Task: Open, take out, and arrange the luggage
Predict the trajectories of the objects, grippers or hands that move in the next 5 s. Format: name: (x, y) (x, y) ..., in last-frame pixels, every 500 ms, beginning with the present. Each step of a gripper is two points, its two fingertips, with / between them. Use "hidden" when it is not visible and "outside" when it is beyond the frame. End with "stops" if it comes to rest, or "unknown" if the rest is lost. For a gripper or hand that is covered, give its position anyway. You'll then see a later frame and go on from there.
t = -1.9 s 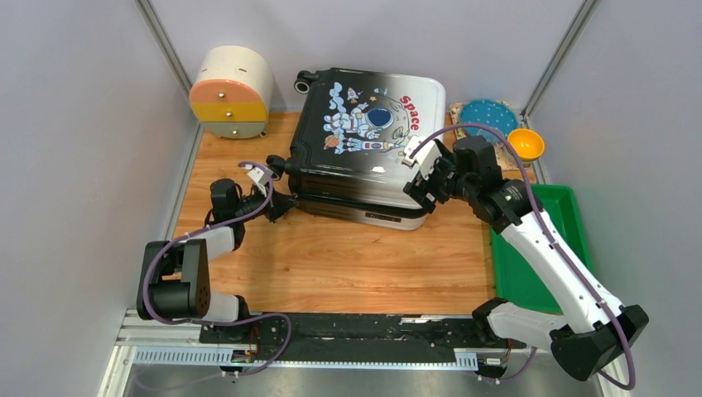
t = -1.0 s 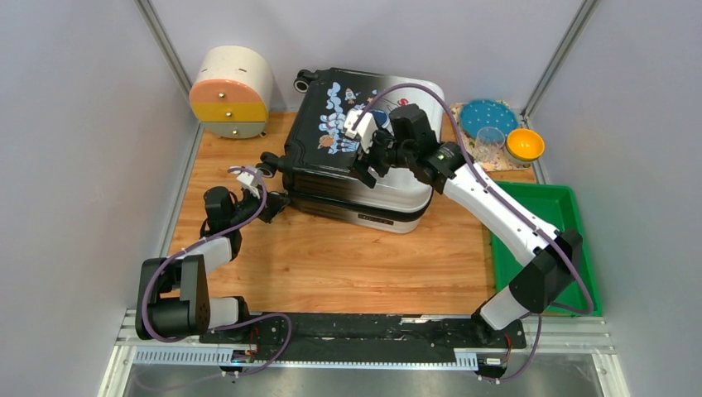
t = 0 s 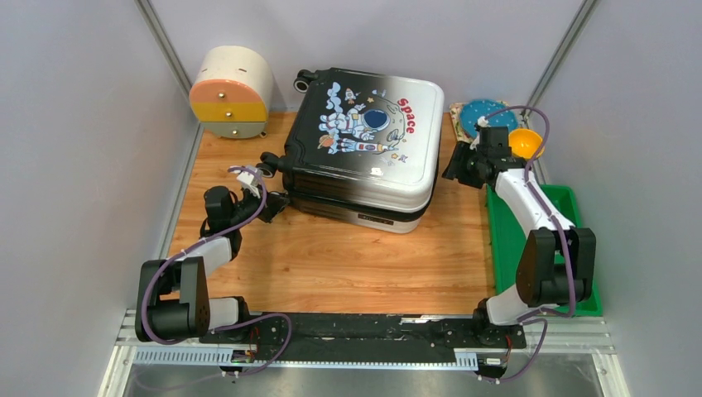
robot's left gripper: (286, 198)/(286, 198) (286, 198)/(286, 198) (285, 197)/(285, 197) (279, 200)/(279, 200) (274, 194)/(274, 194) (275, 177)/(275, 177) (277, 168)/(278, 170) (253, 179)/(268, 195) (255, 170)/(265, 180) (247, 131)/(257, 136) (283, 145)/(290, 151)
robot's right gripper: (443, 175)/(458, 180) (429, 180)/(442, 186) (428, 182)/(440, 186) (431, 186)/(433, 187) (432, 192)/(435, 192) (433, 191)/(436, 192) (434, 191)/(437, 191) (435, 190)/(438, 190) (443, 177)/(460, 175) (449, 192)/(467, 188) (423, 251)/(427, 241)

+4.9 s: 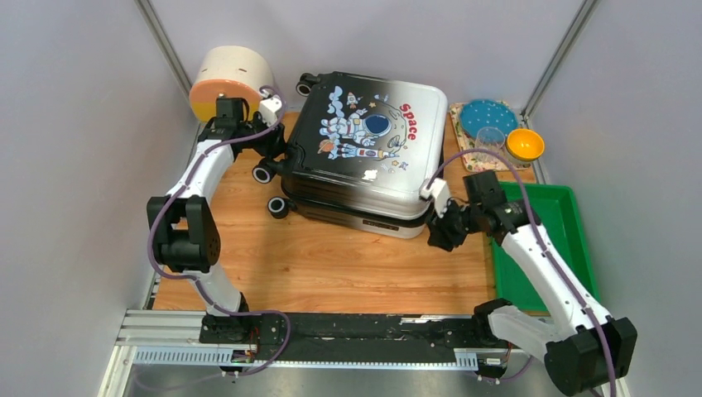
black and silver space-print suitcase: (364, 155) (368, 152) (372, 149) (377, 148) stops
robot's left gripper: (280, 142)/(288, 148) (284, 167)/(288, 171) (312, 193)/(316, 197) (319, 197)/(328, 207) (296, 217)/(306, 222) (297, 217)/(306, 221) (298, 220)/(306, 222) (302, 213)/(308, 219) (312, 202)/(317, 209) (321, 202)/(324, 208) (323, 205)/(323, 205)
robot's right gripper: (428, 243)/(434, 233) (423, 234)/(427, 226) (452, 196)/(462, 188) (431, 197)/(443, 171) (365, 219)/(361, 187) (337, 223)/(328, 192) (330, 211)/(325, 197) (327, 209)/(321, 193) (330, 214)/(325, 198) stops

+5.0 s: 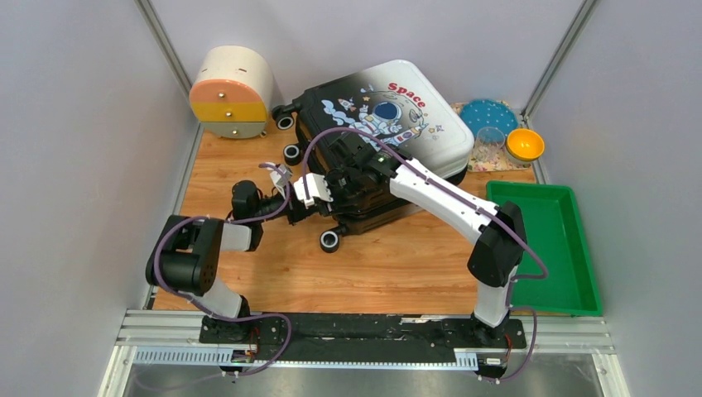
black and silver space-print suitcase: (378, 148) (376, 152) (378, 158) (378, 162) (375, 164) (374, 165) (373, 165) (362, 160) stops
robot's left gripper: (322, 205)/(322, 205) (305, 188)/(305, 188) (278, 174)/(278, 174) (283, 192)/(283, 192) (280, 195)/(280, 195) (279, 198)/(279, 198) (278, 199)/(278, 199) (277, 206)/(277, 206) stops
robot's right gripper: (331, 213)/(325, 197) (338, 225)/(331, 209) (368, 243)/(359, 226) (401, 248)/(388, 226) (375, 230)/(366, 200) (396, 215)/(413, 201) (385, 226)/(417, 226) (411, 217)/(413, 217) (407, 204)/(436, 205) (412, 215)/(426, 214) (429, 211)/(442, 212)

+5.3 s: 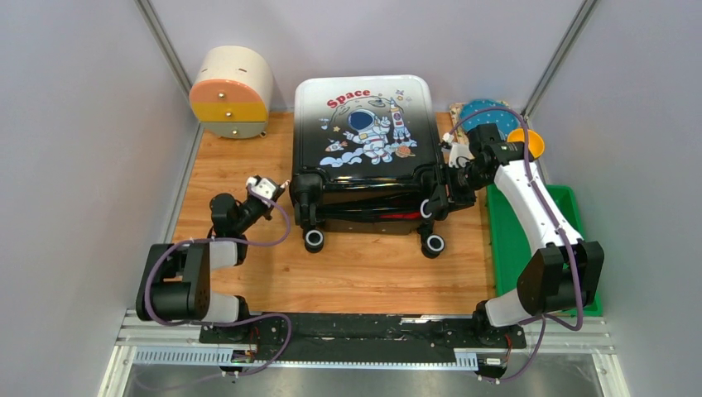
robot's left gripper: (281, 187)/(281, 187) (292, 162)/(292, 162) (257, 146)/(276, 157) (248, 171)/(268, 176) (247, 152)/(267, 158) (270, 166)/(288, 175) (273, 174)/(273, 174) (256, 192)/(277, 199) (266, 170)/(287, 179) (279, 178)/(291, 183) (264, 177)/(277, 185)
robot's right gripper: (430, 212)/(442, 212) (428, 213)/(441, 214) (429, 210)/(443, 212) (412, 230)/(423, 229) (402, 219)/(413, 205) (443, 177)/(464, 177) (436, 188)/(447, 189) (442, 176)/(458, 176) (451, 167)/(471, 166) (451, 167)/(471, 166) (454, 164)/(475, 163)

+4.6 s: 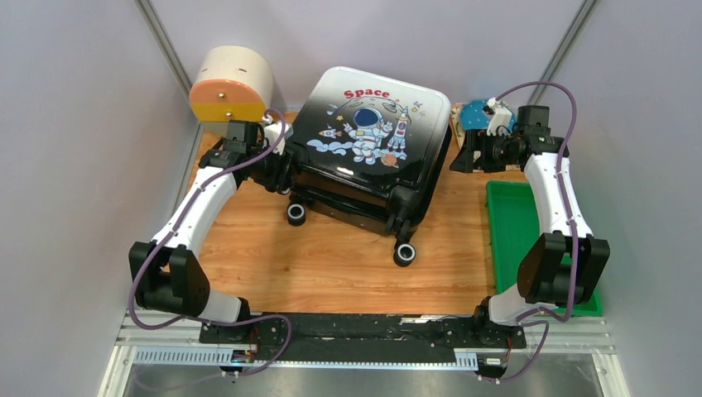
black and silver space-print suitcase: (364, 154) (355, 158) (347, 161) (347, 161) (348, 162) (358, 167) (369, 169) (371, 164) stops
robot's left gripper: (277, 178)/(291, 184) (253, 177)/(266, 185) (245, 172)/(264, 175) (213, 180)/(232, 169) (245, 212)/(258, 200) (261, 191)/(274, 182) (288, 159)/(299, 153) (297, 145)/(308, 141) (274, 148)/(289, 145) (270, 228)/(281, 220) (275, 214)/(281, 204)
robot's right gripper: (451, 167)/(471, 166) (455, 154)/(476, 152) (450, 122)/(467, 126) (440, 110)/(455, 115) (426, 128)/(436, 129) (432, 170)/(441, 170) (440, 203)/(449, 205) (441, 194)/(450, 197) (459, 164)/(476, 167) (453, 187)/(477, 179) (447, 198)/(469, 182)

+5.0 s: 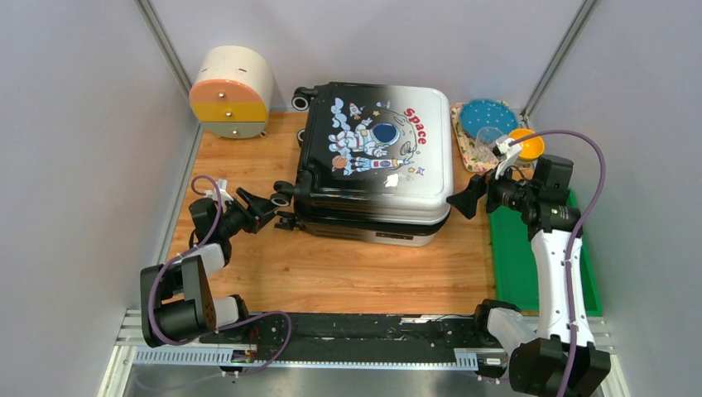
robot's left gripper: (275, 212)/(281, 202) (287, 201)/(289, 191) (285, 178)/(286, 169) (280, 162)/(282, 151) (285, 194)/(292, 184) (292, 190)/(296, 184) (291, 167)/(292, 165) (281, 187)/(288, 175) (286, 193)/(292, 180) (294, 190)/(297, 176) (299, 170)/(301, 158)
robot's right gripper: (446, 198)/(469, 183) (443, 202)/(464, 185) (425, 245)/(434, 224) (410, 252)/(416, 232) (412, 251)/(420, 230) (411, 254)/(422, 226) (406, 248)/(417, 220) stops

